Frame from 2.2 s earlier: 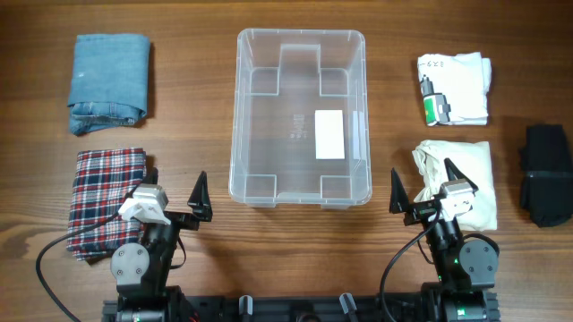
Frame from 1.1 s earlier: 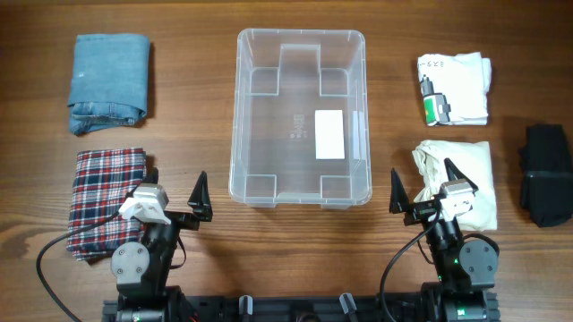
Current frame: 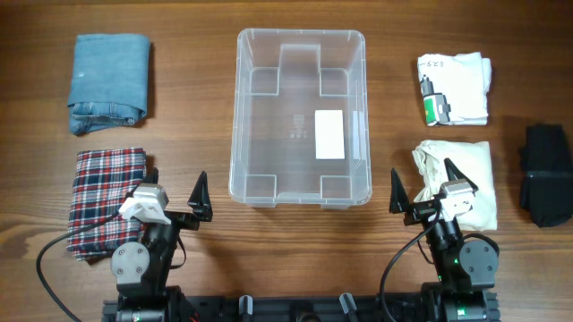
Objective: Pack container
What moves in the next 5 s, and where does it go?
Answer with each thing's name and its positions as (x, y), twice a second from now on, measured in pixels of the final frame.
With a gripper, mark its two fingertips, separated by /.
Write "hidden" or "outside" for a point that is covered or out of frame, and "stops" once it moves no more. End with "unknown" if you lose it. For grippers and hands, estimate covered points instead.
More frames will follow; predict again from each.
robot's right gripper: (390, 170)/(439, 160) (390, 170)/(439, 160) (390, 170)/(439, 160) (390, 170)/(439, 160) (390, 170)/(439, 160) (388, 169)/(437, 154) (403, 164)/(467, 139) (463, 94)/(537, 85) (473, 77)/(525, 80) (557, 84)/outside outside

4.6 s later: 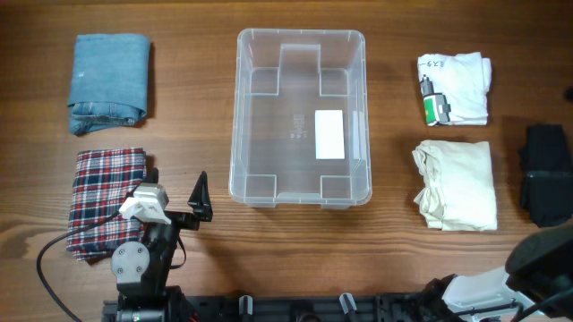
black folded garment: (547, 175) (547, 175) (547, 175) (547, 175) (547, 175) (543, 171) (533, 155) (525, 141) stops
robot's right gripper: outside outside (565, 156)/outside (571, 169)/outside (571, 181)/(571, 182) (560, 187)/(560, 187) (534, 156)/(534, 156) (551, 109)/(567, 146) (536, 117)/outside (537, 135)/(571, 156) (522, 131)/(549, 148)

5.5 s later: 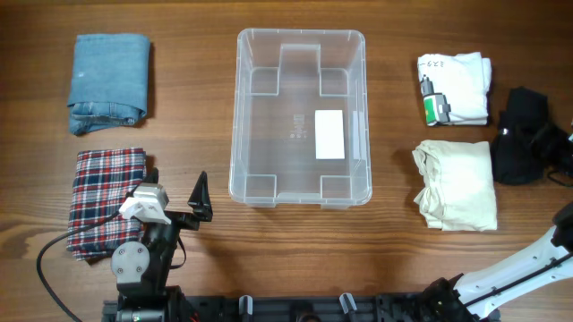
black folded garment: (521, 137) (520, 132) (479, 89) (437, 46) (305, 59) (291, 74) (279, 87) (273, 93) (274, 101) (279, 108) (282, 109)
robot's right gripper: (520, 127)/(542, 142) (529, 132)/(531, 134) outside (437, 22)/(441, 23) (311, 60)/(315, 62) (293, 78)/(298, 80) (284, 86)/(288, 88) (279, 91)/(283, 93) (271, 96)/(291, 102) (268, 86)/(296, 92) (305, 81)/(312, 82)

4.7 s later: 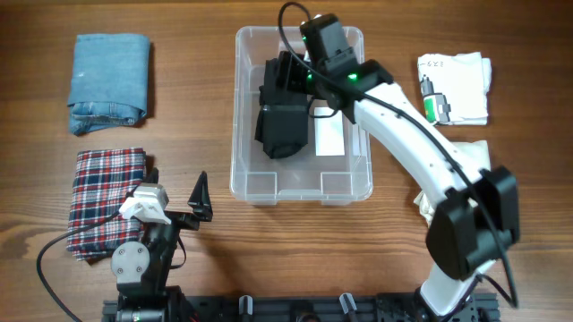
robot's right gripper: (277, 72)/(308, 77) (313, 92)/(313, 92) (312, 106)/(312, 106) (302, 106)/(303, 106) (293, 106)/(294, 106) (292, 105)/(297, 105) (407, 24)/(450, 34) (456, 66)/(497, 74) (416, 87)/(455, 85) (424, 96)/(464, 90) (419, 98)/(458, 87)

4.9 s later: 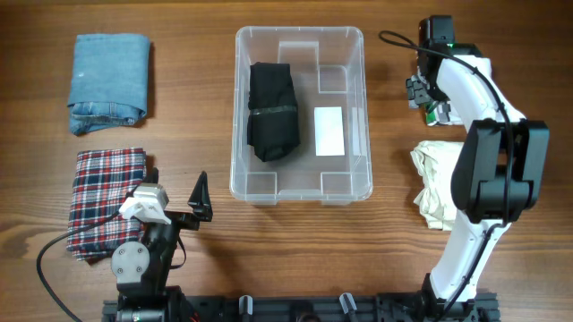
white shirt with green print: (456, 89) (459, 89) (462, 88) (468, 86) (473, 84) (485, 35) (417, 30) (347, 41) (297, 64) (297, 77) (310, 87)
robot's right gripper: (419, 100)/(458, 91) (416, 103)/(453, 90) (425, 100)/(462, 85) (442, 97)/(455, 93) (452, 91)/(455, 90) (494, 27)/(498, 27) (427, 35)/(431, 35) (344, 47)/(346, 49) (293, 69)/(295, 70) (302, 82)/(305, 84) (328, 83)/(342, 88)

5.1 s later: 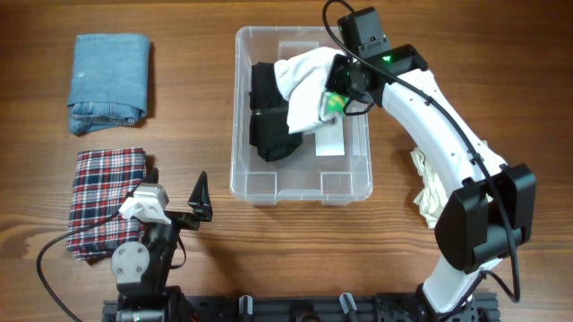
white shirt with green print: (312, 89) (321, 106) stops
robot's right gripper: (333, 83)/(348, 88) (339, 80)/(358, 84) (334, 77)/(340, 78) (323, 91)/(323, 91) (322, 92)/(322, 92) (325, 85)/(327, 85) (393, 41)/(414, 43) (501, 131)/(529, 156) (454, 166)/(474, 196) (456, 172)/(476, 198) (435, 179)/(455, 203)

